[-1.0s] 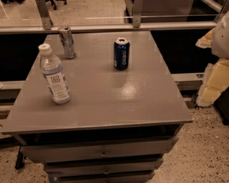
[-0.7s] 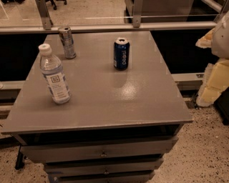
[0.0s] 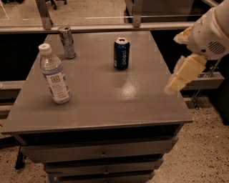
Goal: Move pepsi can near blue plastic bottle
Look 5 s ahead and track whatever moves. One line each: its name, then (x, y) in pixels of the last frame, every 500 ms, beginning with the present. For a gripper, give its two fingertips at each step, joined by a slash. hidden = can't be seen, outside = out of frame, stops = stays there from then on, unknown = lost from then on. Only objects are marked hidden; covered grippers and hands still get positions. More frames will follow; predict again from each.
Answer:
blue pepsi can: (122, 54) (122, 54) (122, 54) (122, 54) (122, 54) (122, 54) (122, 54) (122, 54) (122, 54) (119, 54) (109, 56)
robot gripper with yellow fingers: (168, 91)/(175, 39) (135, 80)/(150, 37) (112, 71)/(132, 35) (112, 70)/(134, 36) (113, 68)/(137, 37) (113, 65)/(140, 37) (113, 62)/(140, 36) (111, 62)/(137, 38) (111, 60)/(133, 42) (109, 56)/(122, 44) (99, 58)/(113, 45)

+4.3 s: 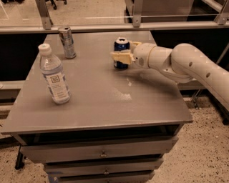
blue pepsi can: (122, 53) (112, 55) (103, 57) (94, 61) (84, 70) (80, 76) (76, 81) (75, 84) (76, 84) (77, 84) (77, 85)
robot gripper with yellow fingers: (112, 55)/(125, 43) (103, 57)/(116, 45) (93, 59)/(107, 46) (84, 63)/(98, 49) (74, 74)/(87, 57) (69, 80)/(82, 62) (64, 86)/(78, 67) (64, 88)/(77, 69) (64, 89)/(77, 70) (65, 93)/(80, 67) (75, 98)/(96, 59)

